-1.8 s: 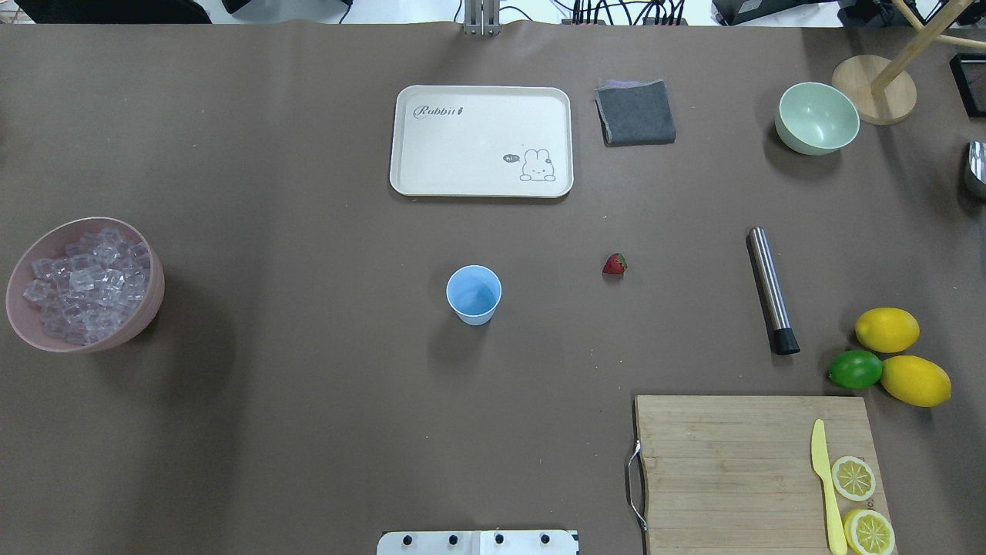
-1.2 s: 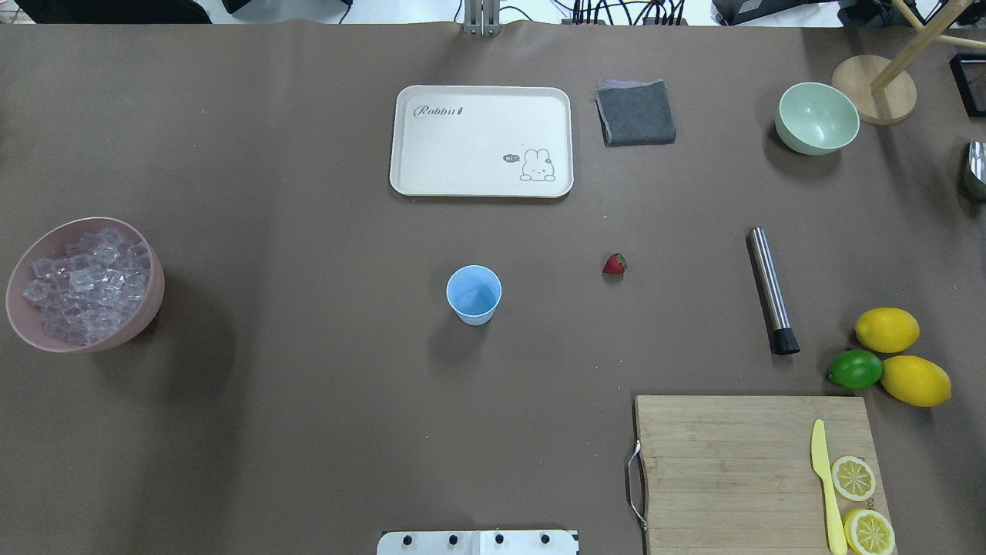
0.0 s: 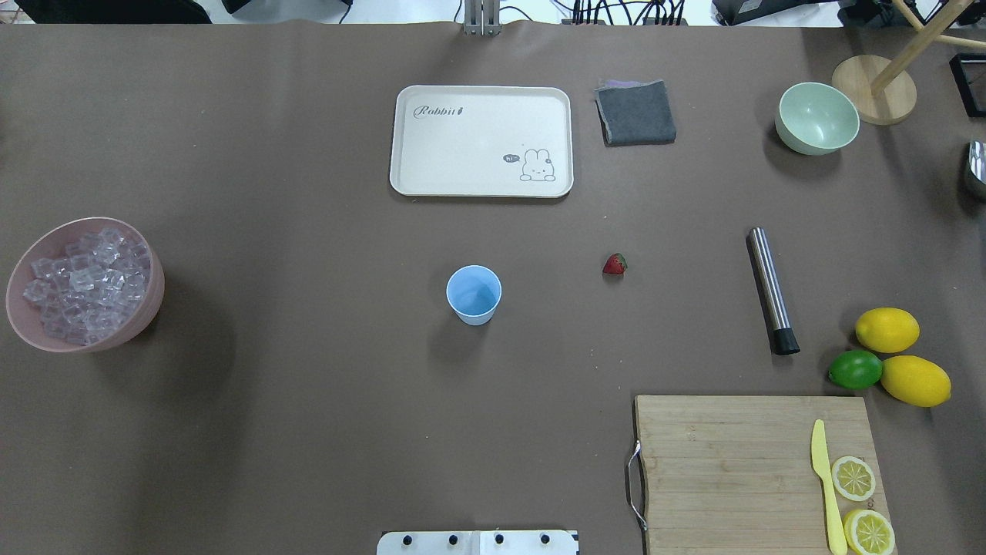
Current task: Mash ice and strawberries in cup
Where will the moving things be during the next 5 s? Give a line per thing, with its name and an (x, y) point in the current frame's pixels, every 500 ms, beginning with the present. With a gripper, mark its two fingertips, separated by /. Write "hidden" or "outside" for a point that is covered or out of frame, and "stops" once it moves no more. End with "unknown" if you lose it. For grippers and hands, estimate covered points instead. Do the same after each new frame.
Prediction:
clear ice cube: (85, 281) (85, 281) (85, 281) (85, 281) (85, 281) (85, 281) (85, 281) (87, 277) (91, 250) (171, 206) (316, 236)
robot's left gripper: outside outside outside/(45, 245) (39, 259)/(91, 274) (57, 273)/(91, 285) (63, 278)/(95, 289) (65, 280)/(94, 289) (73, 277)/(88, 282) (79, 249)/(94, 254) (159, 208)/(174, 212) (302, 242)/(317, 243)

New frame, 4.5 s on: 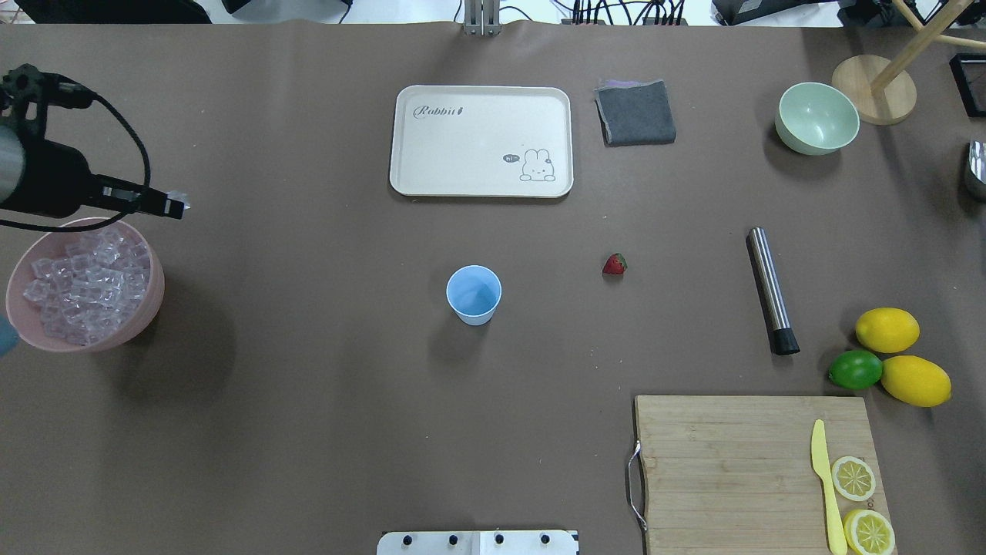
clear ice cube: (177, 202) (326, 239) (436, 274) (459, 288) (478, 299) stops
robot's left gripper: (170, 210)/(185, 212) (313, 246)/(328, 247) (423, 279)/(438, 279) (449, 293)/(465, 292) (442, 302)/(487, 297) (391, 307)/(448, 311) (281, 296)/(338, 310) (146, 259)/(201, 281) (65, 264)/(119, 292) (62, 268)/(112, 296) (64, 272)/(110, 298)

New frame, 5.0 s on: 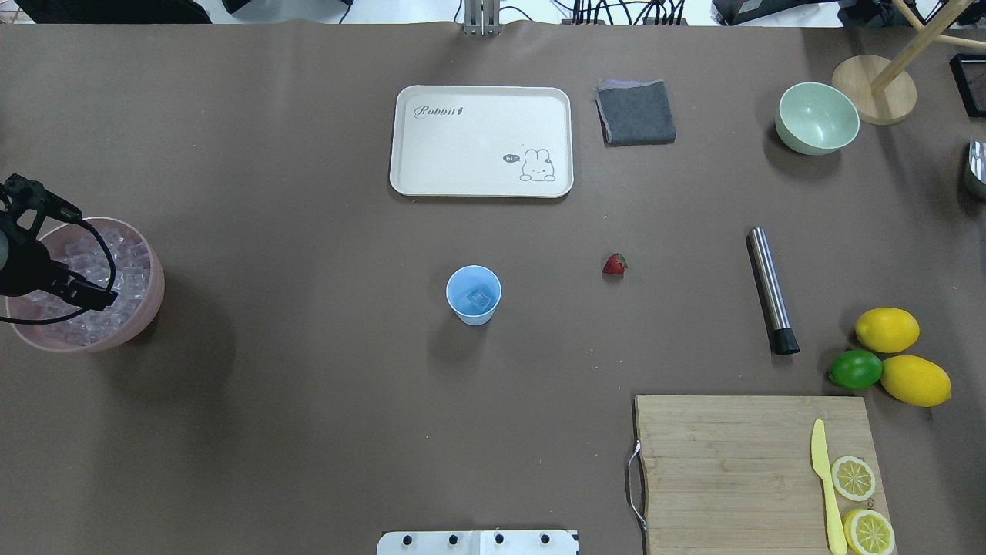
robot's left gripper: (65, 272)/(110, 298) (62, 274)/(108, 299) (62, 276)/(106, 299) (59, 279)/(102, 302) (66, 283)/(107, 303) (67, 285)/(105, 303) (78, 289)/(101, 300) (84, 295)/(98, 302) (80, 298)/(95, 305) (77, 294)/(100, 305) (76, 290)/(98, 300)

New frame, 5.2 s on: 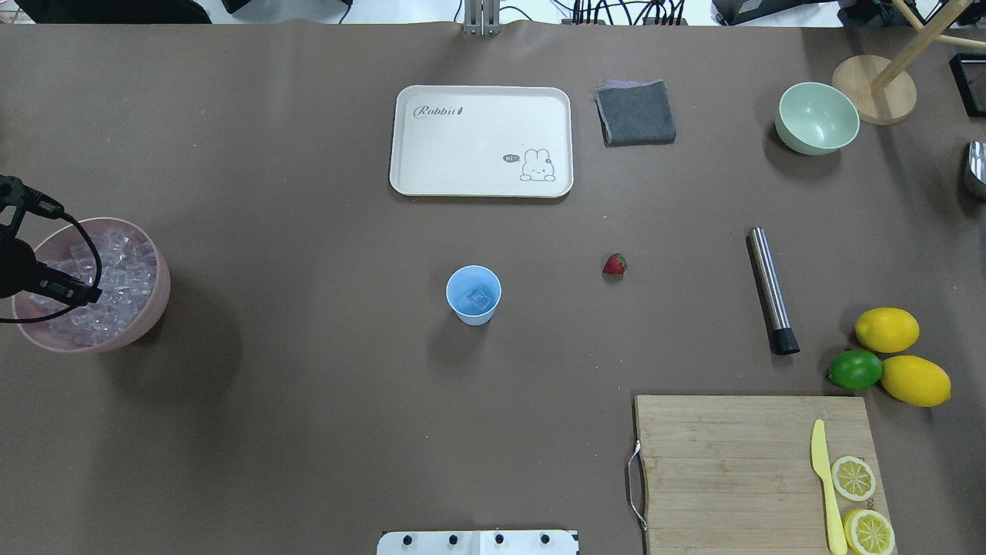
clear ice cube: (106, 322) (106, 322) (106, 322) (106, 322) (106, 322) hidden hidden hidden hidden (114, 324) (104, 282)
robot's left gripper: (74, 285)/(96, 296) (70, 285)/(96, 295) (58, 293)/(103, 294) (65, 311)/(107, 302) (89, 332)/(129, 324) (97, 343)/(136, 336) (99, 339)/(131, 335) (92, 339)/(126, 337) (94, 337)/(124, 336) (96, 326)/(121, 324) (80, 283)/(104, 284)

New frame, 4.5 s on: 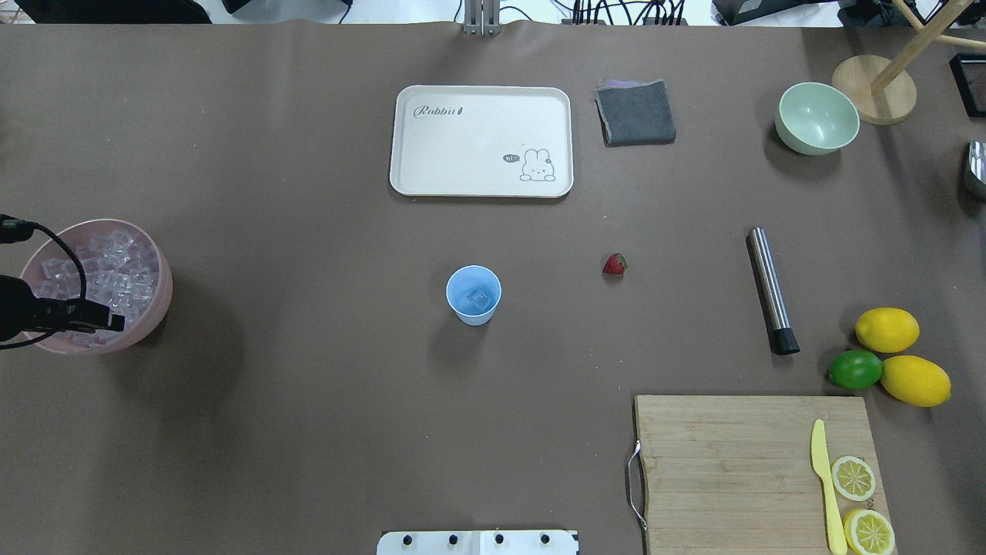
clear ice cube: (114, 324) (103, 279) (202, 268) (314, 262) (418, 259) (460, 274) (472, 277) (480, 282) (482, 292) stops
robot's left gripper: (95, 324)/(120, 322) (82, 278)/(105, 279) (163, 224)/(184, 220) (269, 228)/(290, 220) (412, 260)/(436, 251) (440, 273)/(464, 263) (447, 279)/(472, 269) (432, 286)/(484, 267) (393, 294)/(452, 282) (238, 261)/(310, 269) (36, 223)/(115, 237)

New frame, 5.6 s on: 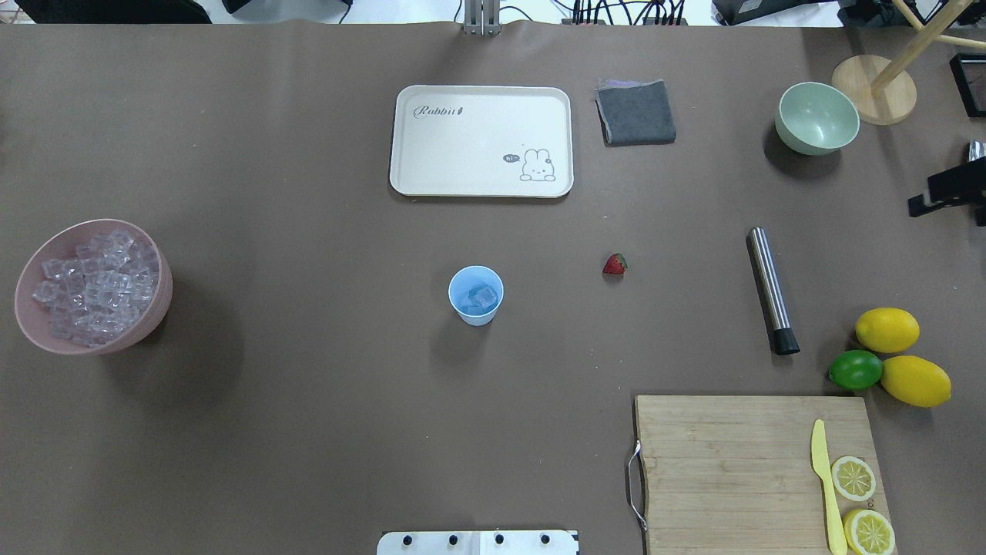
red strawberry: (615, 265) (615, 265) (615, 265) (615, 265) (614, 265) (609, 263) (606, 262) hidden hidden hidden (476, 307)
robot's right gripper: (907, 212)/(969, 221) (743, 209)/(805, 219) (658, 223)/(716, 230) (613, 251)/(668, 258) (596, 264)/(649, 271) (597, 270)/(630, 276) (575, 254)/(595, 258) (510, 238)/(533, 241) (474, 290)/(497, 292) (462, 305)/(488, 306) (444, 296)/(507, 300)

